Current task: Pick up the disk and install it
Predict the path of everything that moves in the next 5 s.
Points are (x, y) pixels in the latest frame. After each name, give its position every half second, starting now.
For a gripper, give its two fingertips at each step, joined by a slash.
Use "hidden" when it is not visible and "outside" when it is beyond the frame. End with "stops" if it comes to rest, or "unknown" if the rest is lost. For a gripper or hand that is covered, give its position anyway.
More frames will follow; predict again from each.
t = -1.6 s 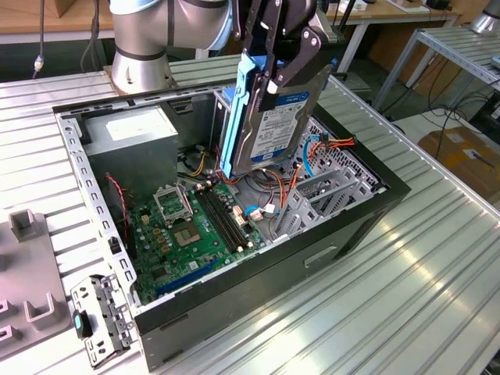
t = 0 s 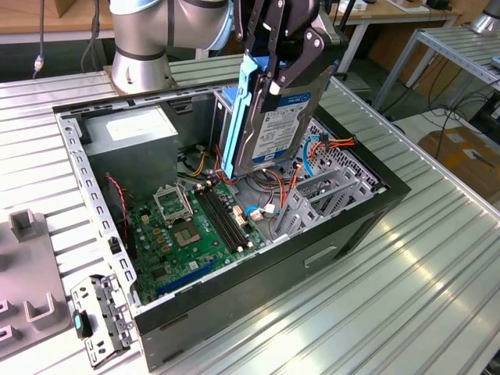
hard disk in blue caddy: (274, 115) (275, 116) (276, 117) (277, 118) (283, 118) (294, 117) (304, 116) (307, 116) (307, 116) (308, 118) (311, 122)
gripper: (255, 94)/(269, 109) (256, 95)/(270, 111) (256, 95)/(270, 111) (256, 95)/(270, 111) (262, 95)/(276, 110) (273, 94)/(287, 109) (283, 94)/(297, 109) (287, 94)/(301, 108) (287, 94)/(301, 109) (287, 94)/(301, 109) (291, 98)/(306, 113)

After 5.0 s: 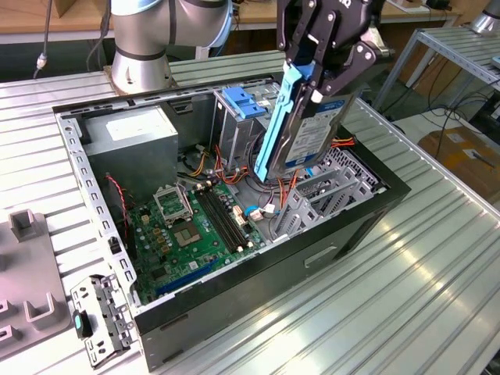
hard disk in blue caddy: (311, 122) (319, 127) (327, 131) (333, 132) (339, 134) (346, 135) (345, 140) (343, 144) (344, 146) stops
gripper: (291, 98)/(306, 113) (302, 107)/(317, 123) (311, 110)/(326, 125) (320, 111)/(335, 126) (327, 113)/(342, 127) (336, 114)/(351, 128) (334, 120)/(348, 133) (334, 125)/(348, 138) (335, 126)/(349, 139) stops

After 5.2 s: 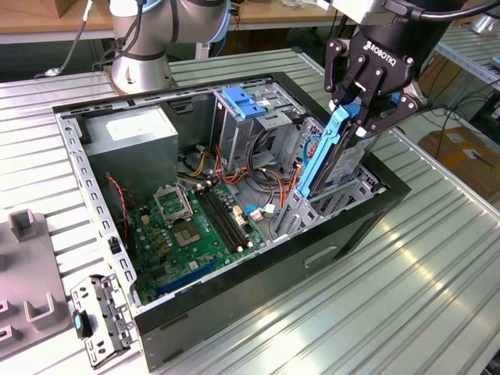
hard disk in blue caddy: (344, 149) (341, 153) (339, 157) (337, 160) (335, 163) (333, 166) (331, 169) (329, 173) (326, 177) (324, 181) (321, 188)
gripper: (334, 130)/(348, 143) (332, 134)/(346, 147) (330, 138)/(343, 152) (327, 142)/(340, 156) (326, 145)/(338, 159) (324, 148)/(337, 161) (322, 151)/(334, 164) (320, 155)/(332, 168) (318, 158)/(330, 171) (315, 163)/(327, 176) (314, 166)/(325, 179)

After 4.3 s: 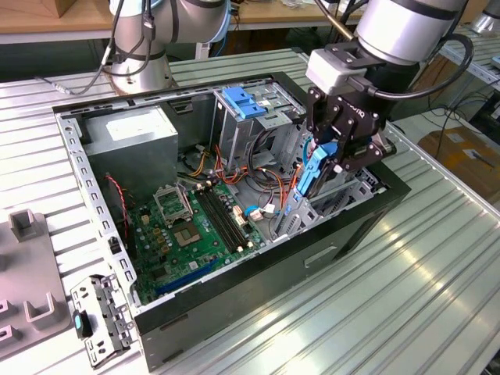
hard disk in blue caddy: (325, 179) (322, 185) (319, 192) (315, 198) (312, 204) stops
gripper: (316, 161)/(328, 175) (314, 164)/(326, 178) (313, 166)/(325, 180) (313, 166)/(325, 180) (312, 164)/(326, 181) (312, 165)/(326, 181) (317, 171)/(320, 175) stops

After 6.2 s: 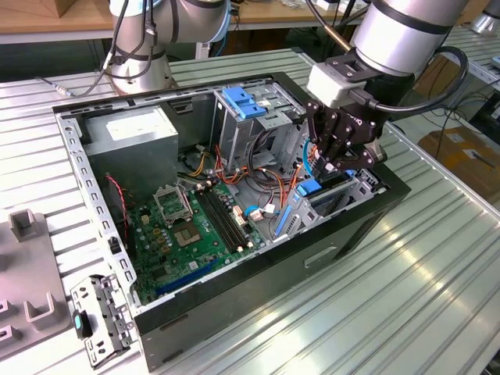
gripper: (321, 172)/(321, 173) (322, 172)/(322, 172) (326, 170)/(326, 171) (328, 170)/(328, 170) (328, 169)/(328, 169) (328, 168)/(329, 169) (328, 168)/(329, 168) (328, 168)/(329, 169) (329, 168)/(329, 168) (331, 167)/(332, 167) (332, 165)/(333, 166)

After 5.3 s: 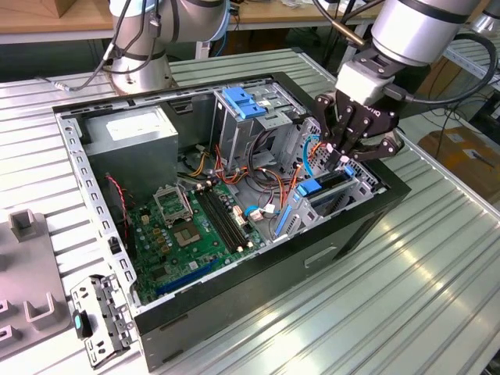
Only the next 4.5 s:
gripper: (333, 165)/(333, 165) (333, 165)/(333, 165) (333, 165)/(334, 165) (334, 163)/(335, 164) (335, 160)/(335, 161) (336, 157)/(336, 157) (336, 153)/(336, 153) (337, 150)/(337, 150) (338, 146)/(338, 146) (339, 145)/(339, 145)

